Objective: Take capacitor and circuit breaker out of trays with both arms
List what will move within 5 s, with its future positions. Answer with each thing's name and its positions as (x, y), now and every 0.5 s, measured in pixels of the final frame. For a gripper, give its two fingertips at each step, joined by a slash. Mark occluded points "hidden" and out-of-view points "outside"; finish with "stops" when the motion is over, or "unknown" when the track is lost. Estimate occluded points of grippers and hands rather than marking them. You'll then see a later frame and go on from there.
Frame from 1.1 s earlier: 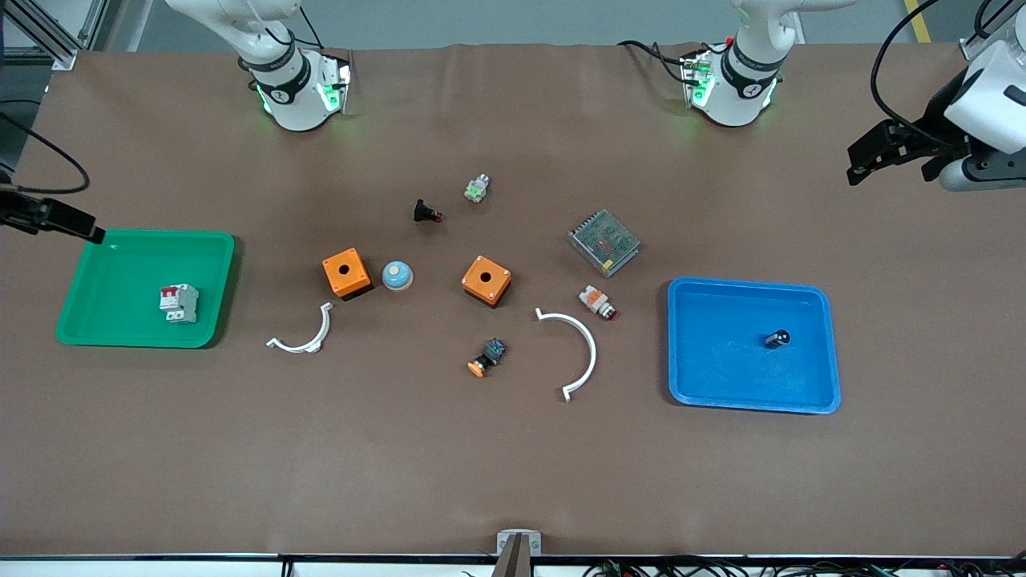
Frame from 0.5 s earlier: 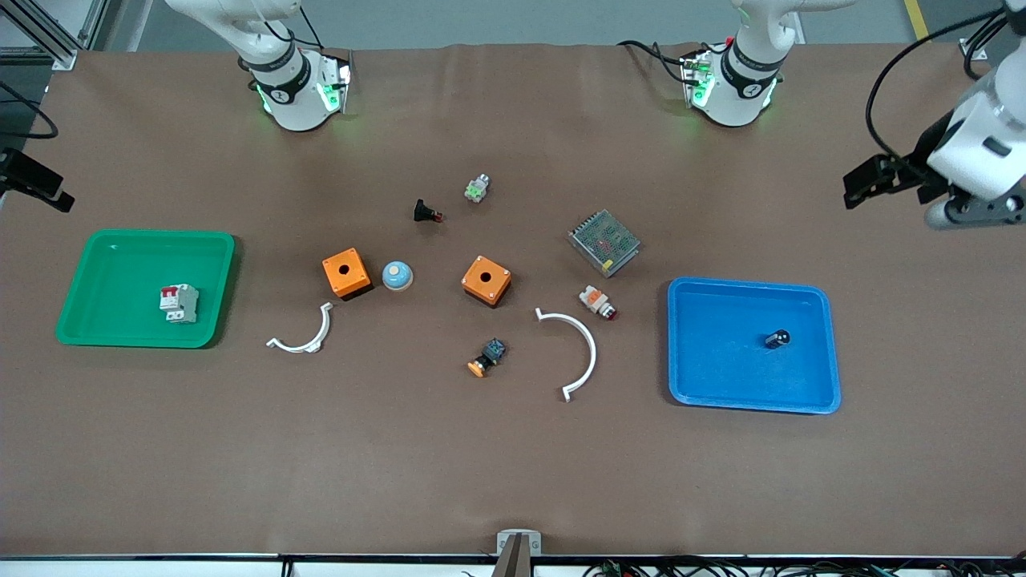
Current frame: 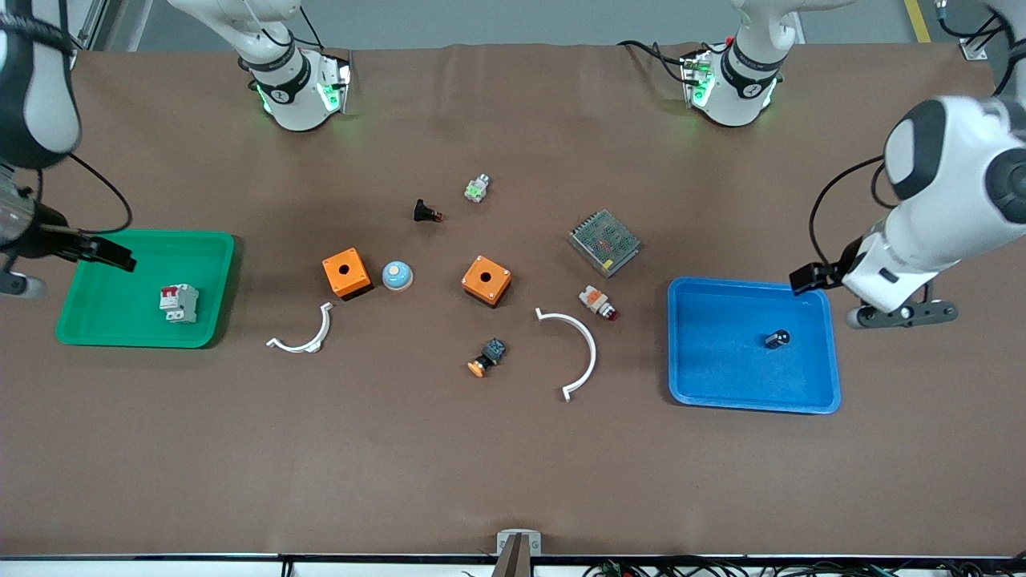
white circuit breaker with red switches: (180, 303) (180, 303) (180, 303) (180, 303) (182, 306) (222, 322) (303, 338) (322, 344) (335, 348) (348, 352) (349, 353)
small black capacitor: (778, 338) (778, 338) (778, 338) (778, 338) (779, 340) (717, 312) (609, 265) hidden hidden hidden hidden
robot's left gripper: (797, 290)/(851, 286) (768, 331)/(805, 326) (767, 339)/(799, 334) (766, 340)/(788, 337) (772, 345)/(787, 343) (719, 320)/(735, 317) (609, 271)/(624, 264) (543, 245)/(556, 236) (520, 247)/(531, 237) (518, 265)/(542, 242) (582, 303)/(618, 271)
robot's right gripper: (78, 256)/(130, 265) (114, 292)/(158, 298) (139, 304)/(180, 308) (159, 305)/(178, 307) (162, 307)/(180, 308) (192, 323)/(210, 327) (281, 336)/(297, 345) (331, 345)/(344, 356) (270, 344)/(305, 369) (117, 319)/(167, 333) (47, 268)/(111, 275)

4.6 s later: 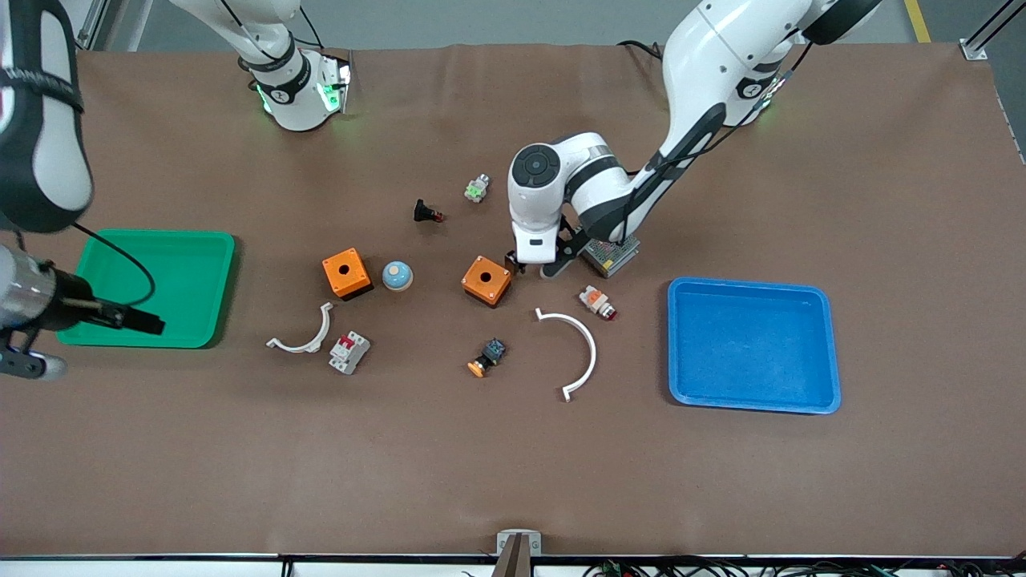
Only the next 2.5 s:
robot's left gripper: (521, 270)/(547, 244) (597, 309)/(635, 277) (720, 291)/(774, 265) (809, 264)/(874, 249) (857, 224)/(924, 218) (854, 211)/(922, 206)
robot's right gripper: (106, 315)/(158, 326) (45, 263)/(107, 271) (18, 257)/(74, 272) (35, 250)/(92, 263) (40, 241)/(97, 254) (37, 236)/(96, 248)

